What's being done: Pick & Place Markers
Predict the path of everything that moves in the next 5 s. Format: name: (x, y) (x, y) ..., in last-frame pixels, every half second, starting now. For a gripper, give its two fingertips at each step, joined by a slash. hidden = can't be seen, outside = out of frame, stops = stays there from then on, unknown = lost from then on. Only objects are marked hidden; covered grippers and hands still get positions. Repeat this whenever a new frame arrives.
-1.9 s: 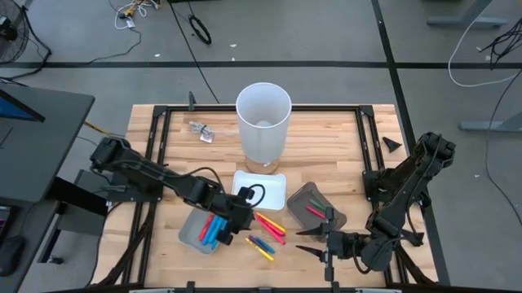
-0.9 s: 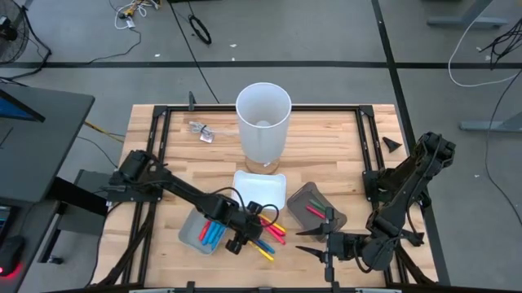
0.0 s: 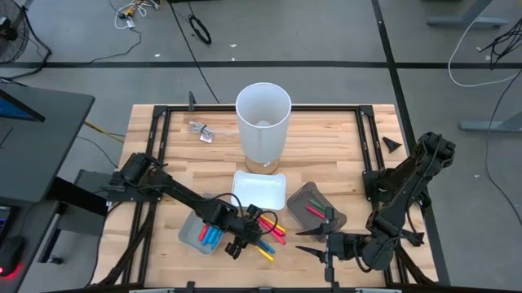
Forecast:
teal marker: (264, 245) (273, 236) (288, 222) (289, 221) (289, 221) (289, 221) (289, 221) (289, 221) (289, 221) hidden hidden
robot's left gripper: (258, 233)/(254, 241) (257, 235)/(252, 243) (255, 235)/(250, 243) (256, 230)/(252, 238) (252, 232)/(248, 241) (244, 223)/(240, 232) (227, 220)/(223, 231) (215, 210)/(213, 221) (213, 212)/(211, 224) stops
robot's right gripper: (296, 247)/(296, 235) (296, 247)/(296, 235) (296, 247)/(296, 235) (296, 247)/(296, 235) (295, 244)/(296, 232) (296, 230)/(299, 219) (282, 212)/(285, 203) (254, 206)/(259, 198) (245, 206)/(249, 199) (253, 202)/(257, 195) (260, 197)/(263, 190)

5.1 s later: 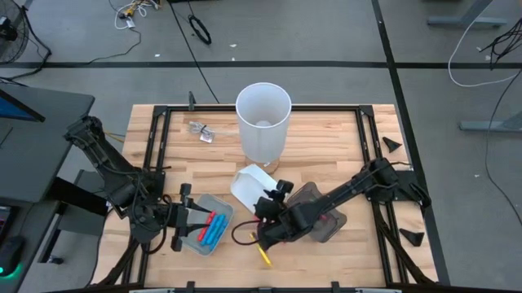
robot's right gripper: (261, 195)/(264, 189) (263, 191)/(265, 187) (249, 186)/(252, 182) (247, 190)/(249, 185) (250, 196)/(251, 191) (256, 204)/(257, 199) (253, 202)/(254, 196) (266, 239)/(267, 233) (283, 247)/(285, 241) (280, 241)/(283, 231) (274, 241)/(276, 233)

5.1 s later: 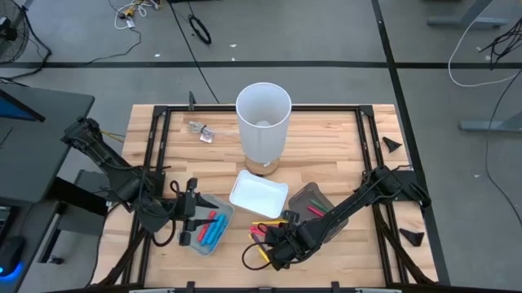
pink marker: (268, 234) (268, 234) (268, 234) (268, 234) (268, 234) (268, 234) (267, 235) (269, 236) (268, 230) (255, 222) (244, 224)
robot's left gripper: (219, 209)/(218, 220) (219, 210)/(218, 221) (219, 210)/(218, 221) (219, 210)/(218, 221) (219, 210)/(218, 221) (219, 210)/(218, 221) (219, 210)/(218, 221) (219, 210)/(218, 221) (221, 208)/(220, 220) (224, 207)/(223, 219) (232, 208)/(230, 220)
robot's right gripper: (275, 240)/(277, 232) (276, 242)/(278, 234) (276, 243)/(278, 234) (277, 244)/(279, 236) (280, 242)/(281, 236) (282, 240)/(283, 236) (283, 242)/(284, 241) (286, 240)/(286, 239) (283, 229)/(283, 228) (269, 227)/(269, 226) (254, 226)/(254, 224)

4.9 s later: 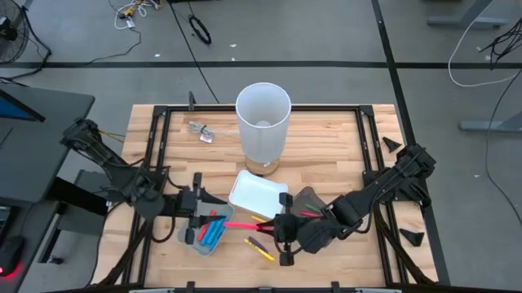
pink marker: (245, 226) (240, 215) (239, 214) (236, 221) (230, 238) (225, 256) stops
robot's left gripper: (228, 205)/(227, 217) (238, 219)/(235, 232) (240, 217)/(238, 230) (241, 210)/(240, 223) (242, 211)/(241, 224) (241, 212)/(240, 224) (233, 213)/(236, 219) (239, 233)/(245, 237) (224, 252)/(234, 255) (209, 269)/(219, 270) (216, 273)/(225, 274)
robot's right gripper: (257, 228)/(257, 227) (249, 220)/(249, 219) (249, 220)/(249, 219) (249, 220)/(249, 219) (249, 219)/(249, 219) (255, 218)/(255, 214) (272, 214)/(272, 204) (296, 247)/(294, 238) (320, 268)/(317, 259) (332, 279)/(328, 269) (335, 281)/(331, 271)

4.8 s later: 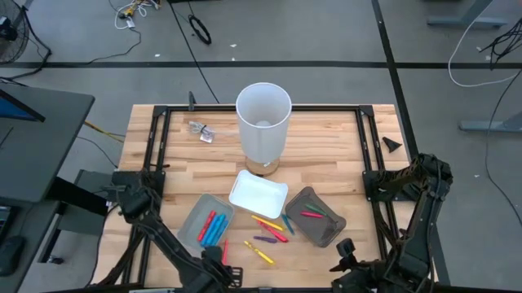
pink marker: (223, 260) (223, 260) (227, 260) (230, 260) (235, 258) (247, 244) (260, 230) (268, 221) hidden hidden hidden
robot's left gripper: (214, 273)/(224, 274) (219, 273)/(228, 274) (218, 273)/(228, 273) (223, 274)/(226, 275) (230, 272)/(232, 273) (244, 257)/(247, 259) (246, 233)/(246, 236) (258, 205)/(257, 208) (261, 186)/(260, 189) (254, 186)/(253, 189) (251, 190)/(250, 192)
robot's right gripper: (334, 280)/(330, 270) (338, 284)/(334, 274) (338, 284)/(334, 274) (338, 284)/(334, 275) (338, 284)/(334, 275) (338, 285)/(334, 275) (343, 289)/(338, 279) stops

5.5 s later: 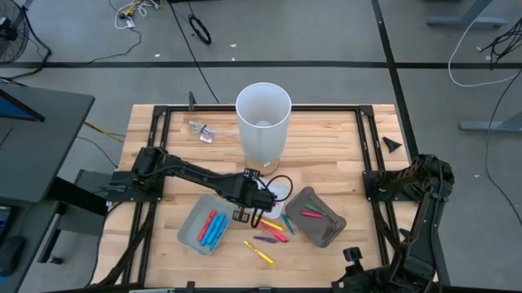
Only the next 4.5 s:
pink marker: hidden hidden (268, 188) (268, 188) (268, 188) (268, 188) (268, 188) (269, 188) (270, 188) (260, 204)
robot's left gripper: (252, 193)/(251, 196) (253, 188)/(251, 198) (254, 192)/(253, 203) (254, 209)/(253, 221) (256, 224)/(255, 236) (260, 229)/(259, 242) (261, 231)/(261, 243) (261, 231)/(261, 242) (260, 232)/(260, 243) (260, 238)/(260, 242)

